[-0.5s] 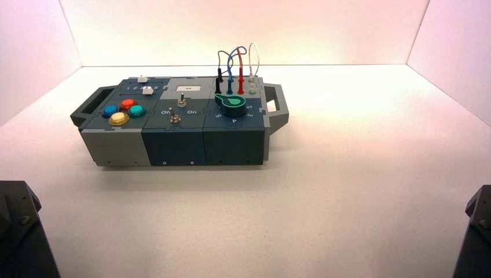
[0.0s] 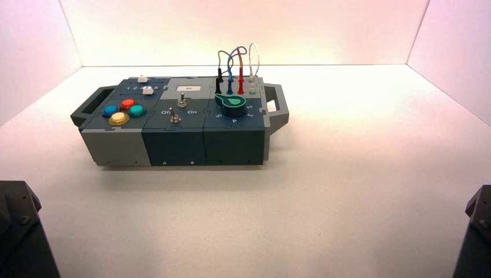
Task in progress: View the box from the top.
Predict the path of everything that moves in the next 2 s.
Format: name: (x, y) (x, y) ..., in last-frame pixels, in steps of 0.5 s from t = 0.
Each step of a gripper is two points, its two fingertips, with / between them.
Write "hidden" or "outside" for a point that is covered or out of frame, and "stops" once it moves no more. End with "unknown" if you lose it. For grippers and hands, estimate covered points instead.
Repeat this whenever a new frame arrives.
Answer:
left gripper: outside outside outside (74, 27)/(79, 25) (68, 56)/(74, 54)
right gripper: outside outside (277, 12)/(279, 13) (248, 46)/(251, 47) (240, 54)/(244, 54)

